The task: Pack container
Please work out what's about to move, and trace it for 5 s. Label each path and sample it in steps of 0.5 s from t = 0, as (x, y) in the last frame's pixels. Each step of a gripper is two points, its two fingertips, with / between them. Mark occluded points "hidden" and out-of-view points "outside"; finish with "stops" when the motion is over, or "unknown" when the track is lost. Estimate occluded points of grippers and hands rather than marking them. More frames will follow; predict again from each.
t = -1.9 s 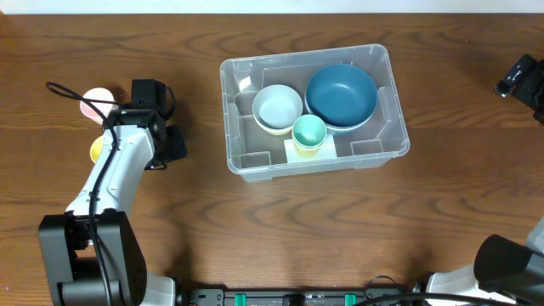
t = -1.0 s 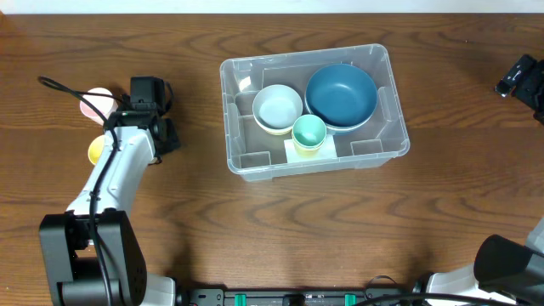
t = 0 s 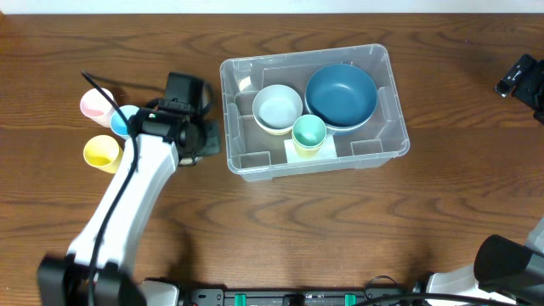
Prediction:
white cup: (182, 153) hidden hidden hidden hidden (310, 131) stops
robot's left gripper: (206, 138)/(207, 138) (237, 109)/(238, 110) (257, 93)/(258, 94) (287, 104)/(288, 105) (316, 130)/(317, 130) (307, 125)/(329, 140) (273, 101)/(309, 120) (118, 95)/(164, 89) (116, 104)/(154, 97) (126, 116)/(161, 110) (144, 121)/(160, 118)

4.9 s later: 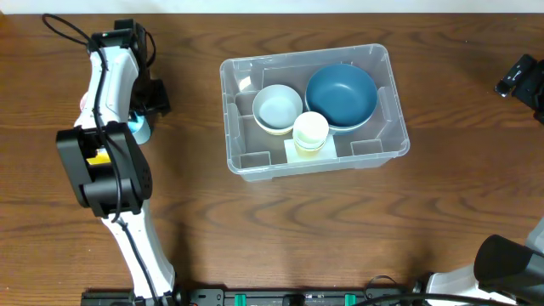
light blue cup: (130, 124) (138, 130) (160, 120) (209, 111) (250, 132) (253, 151) (254, 157) stops
robot's left gripper: (138, 120)/(161, 116) (154, 126)/(155, 125) (170, 111)/(171, 111) (239, 111)/(240, 111) (269, 135)/(270, 135) (267, 158)/(268, 158) (256, 161)/(280, 166) (233, 107)/(265, 111) (88, 71)/(135, 54) (72, 91)/(112, 73) (98, 109)/(125, 99)

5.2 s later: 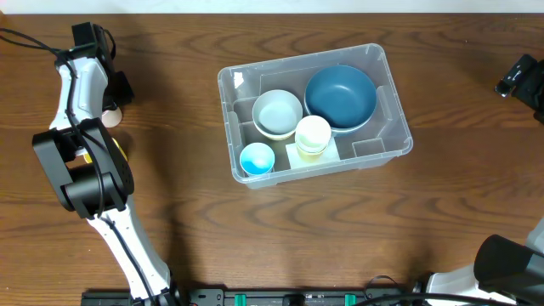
pink cup: (100, 107) (114, 113) (133, 97) (218, 130) (249, 151) (253, 150) (254, 153) (255, 157) stops
robot's left gripper: (106, 107)/(119, 103) (131, 114)/(132, 114) (151, 79)/(152, 78) (250, 131)/(251, 131) (264, 158)/(265, 158) (269, 154)/(270, 154) (265, 154)/(272, 158) (245, 148)/(268, 156) (130, 121)/(163, 114) (97, 144)/(124, 129) (126, 155)/(132, 152)

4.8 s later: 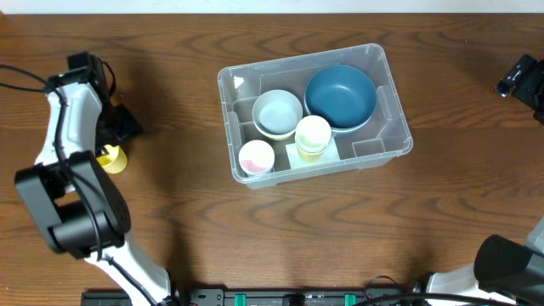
yellow cup: (105, 154) (121, 149) (134, 145) hidden hidden (255, 153) (256, 156) (256, 156) (256, 156) hidden hidden
robot's left gripper: (110, 153)/(134, 140) (136, 157)/(137, 157) (170, 132)/(170, 132) (253, 135)/(254, 135) (270, 152)/(271, 152) (257, 150)/(276, 159) (244, 141)/(274, 154) (241, 159)/(251, 161) (248, 185)/(248, 185) (254, 194)/(255, 194) (250, 183)/(251, 183)

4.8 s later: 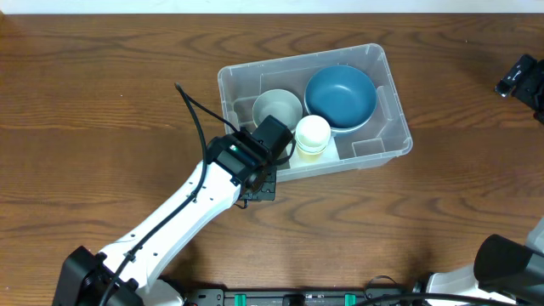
white cup: (313, 134) (312, 133) (311, 131) (309, 129) (308, 127) stops
yellow cup: hidden hidden hidden (252, 147) hidden hidden (247, 136) stops
robot's left gripper: (251, 187)/(252, 187) (244, 181)/(245, 181) (240, 164)/(241, 164) (232, 172)/(233, 172) (245, 172)/(246, 172) (252, 168)/(253, 168) (231, 169)/(237, 169) (171, 186)/(221, 187) (119, 217)/(172, 224) (57, 224)/(120, 208) (66, 200)/(120, 187)

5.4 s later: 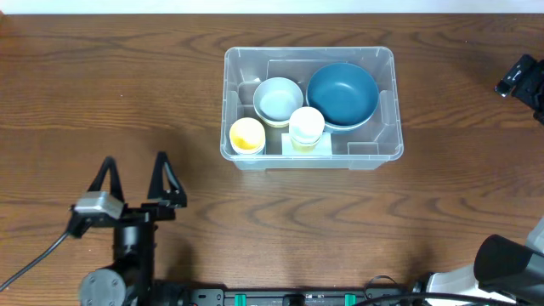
robot's left gripper: (114, 155)/(162, 150) (137, 159)/(181, 158) (151, 170)/(195, 168) stops
robot's right gripper: (502, 86)/outside (502, 86)/outside (502, 86)/outside (502, 86)/outside (502, 86)/outside (502, 86)/outside (435, 80)/(486, 97) (421, 23)/(477, 30) (428, 87)/(487, 88) (413, 152)/(466, 152) (404, 163)/(454, 162)

